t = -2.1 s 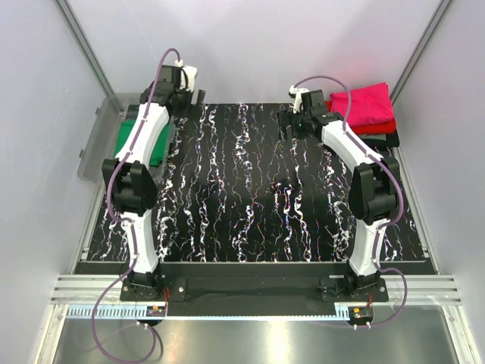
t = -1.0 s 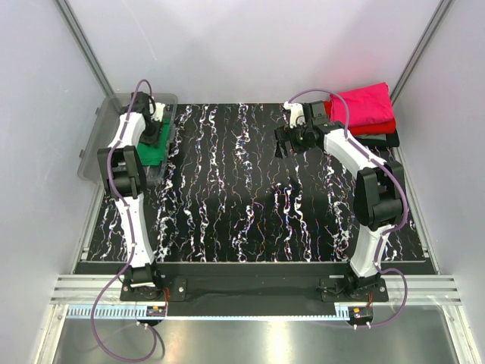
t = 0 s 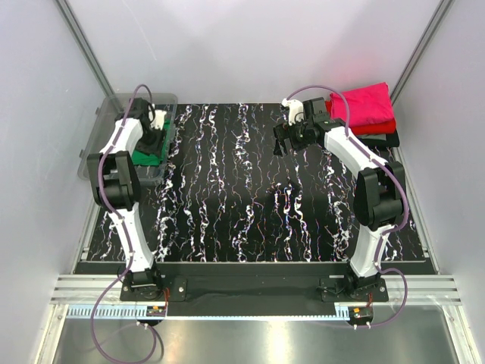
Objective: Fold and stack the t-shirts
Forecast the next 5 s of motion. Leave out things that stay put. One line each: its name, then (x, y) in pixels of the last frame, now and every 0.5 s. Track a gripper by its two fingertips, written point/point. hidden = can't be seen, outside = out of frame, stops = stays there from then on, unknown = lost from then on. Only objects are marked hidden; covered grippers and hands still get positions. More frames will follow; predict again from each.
green t-shirt: (142, 142) (142, 142) (143, 143) (145, 148) (152, 116) (184, 80) (245, 155) (243, 176) stops
robot's left gripper: (150, 156)/(160, 158) (150, 155)/(160, 158) (154, 157)/(154, 157) (151, 146)/(151, 146) (151, 114)/(151, 114) (190, 54)/(190, 54) (222, 123)/(233, 130) (205, 159)/(216, 164) (182, 162)/(194, 168) (167, 162)/(181, 167) (163, 167)/(178, 172)
robot's right gripper: (274, 153)/(293, 144) (274, 153)/(291, 145) (273, 155)/(291, 147) (271, 148)/(289, 140) (271, 149)/(289, 141) (277, 139)/(297, 130) (288, 140)/(308, 128) (260, 174)/(267, 160) (240, 185)/(238, 166) (229, 192)/(224, 179) (229, 187)/(229, 186)

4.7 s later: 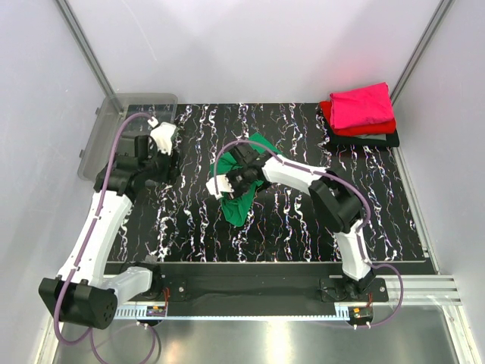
green t-shirt: (243, 174) (243, 172) (261, 137) (265, 169) (279, 174) (283, 169) (284, 169) (295, 184) (301, 192) (299, 188) (282, 176)
robot's left gripper: (164, 167)/(179, 172) (165, 167)/(180, 172) (164, 161)/(180, 167) (189, 171)/(197, 179) (231, 212)/(235, 223) (241, 212)/(246, 225) (242, 204)/(242, 204) (215, 165)/(222, 181) (235, 195)/(239, 207) (242, 194)/(242, 194) (209, 172)/(209, 172)
robot's right gripper: (232, 196)/(227, 186) (229, 175)/(229, 175) (241, 81)/(241, 81) (281, 82)/(281, 82) (304, 110)/(304, 110) (304, 105)/(304, 105) (308, 108)/(308, 108) (335, 133)/(335, 133) (324, 147)/(324, 147) (327, 145)/(327, 145) (347, 133)/(348, 133)

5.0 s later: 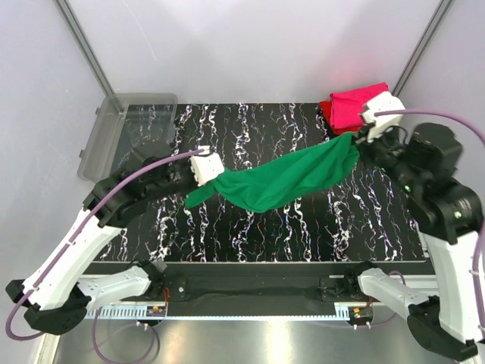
green t-shirt: (282, 176) (286, 194) (288, 183) (289, 181) (289, 181) (289, 181) (289, 180) (289, 171) (284, 167) (279, 163) (275, 171)
robot's left gripper: (209, 172)/(209, 172) (223, 175)/(223, 175) (217, 148)/(231, 162) (221, 158)/(235, 170) (213, 162)/(228, 174) (211, 162)/(226, 173) (210, 161)/(225, 171) (210, 156)/(221, 169) (221, 158)/(230, 172) (214, 178)/(214, 178) (202, 174)/(211, 185)
robot's right gripper: (348, 133)/(348, 133) (318, 138)/(318, 138) (324, 145)/(334, 137) (312, 214)/(310, 204) (317, 238)/(312, 228) (315, 235)/(309, 226) (308, 222)/(308, 222) (296, 129)/(296, 129) (293, 84)/(293, 84) (299, 98)/(299, 98) (311, 111)/(311, 111)

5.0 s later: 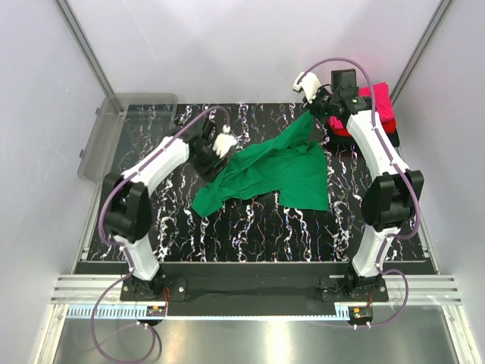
green t-shirt: (274, 171) (272, 173) (272, 173) (272, 173) (272, 173) (272, 173) (272, 173) (272, 173) (272, 173) (274, 159) (316, 133)
robot's left gripper: (203, 170)/(213, 181) (227, 161)/(232, 169) (231, 167)/(236, 176) (230, 168)/(236, 175) (232, 158)/(238, 166) (231, 165)/(236, 172) (231, 168)/(236, 174) (232, 171)/(234, 174) (237, 174)/(237, 174) (215, 122)/(215, 122) (178, 106)/(178, 106)
robot's right gripper: (311, 111)/(311, 111) (311, 119)/(311, 119) (311, 120)/(311, 120) (311, 124)/(311, 124) (312, 124)/(312, 124) (312, 124)/(312, 124) (312, 124)/(312, 124) (312, 124)/(312, 124) (312, 124)/(312, 124) (330, 93)/(330, 93) (402, 47)/(402, 47)

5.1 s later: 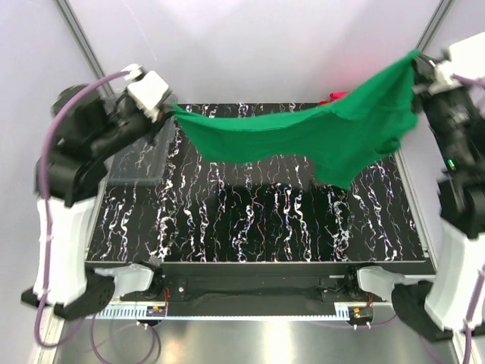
green t-shirt: (322, 129) (305, 185) (274, 224) (270, 209) (265, 194) (262, 189) (262, 196) (261, 200) (261, 202) stops
robot's left gripper: (172, 108)/(172, 108) (129, 115)/(129, 115) (173, 150)/(173, 150) (191, 144)/(191, 144) (187, 126)/(187, 126) (186, 130)/(186, 130) (185, 140)/(185, 140) (181, 148)/(181, 148) (179, 153)/(179, 153) (179, 167)/(179, 167) (178, 177)/(179, 177)
robot's right gripper: (412, 51)/(412, 51) (463, 93)/(463, 93) (348, 110)/(348, 110) (316, 112)/(316, 112) (312, 104)/(312, 104) (314, 116)/(314, 116) (319, 127)/(319, 127) (318, 145)/(318, 145) (320, 154)/(320, 154) (319, 172)/(319, 172) (317, 172)/(317, 172)

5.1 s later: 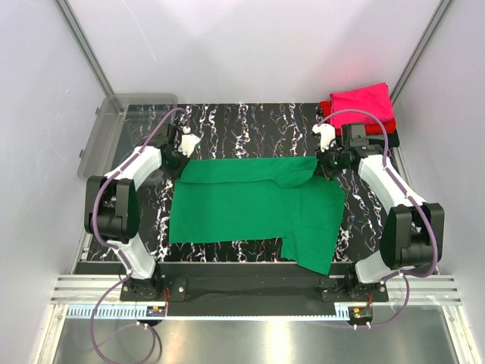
robot's left gripper: (176, 175)/(179, 177) (181, 164)/(185, 167) (183, 177)/(187, 179) (184, 179)/(187, 182) (187, 179)/(191, 181) (186, 182)/(189, 185) stops
robot's right gripper: (315, 173)/(315, 173) (312, 177)/(312, 177) (315, 174)/(315, 174) (309, 161)/(320, 155) (296, 196)/(299, 191) (291, 186)/(295, 182) (289, 184)/(292, 180) (286, 174)/(290, 169) (288, 187)/(291, 180) (287, 192)/(289, 184) (285, 183)/(288, 175)

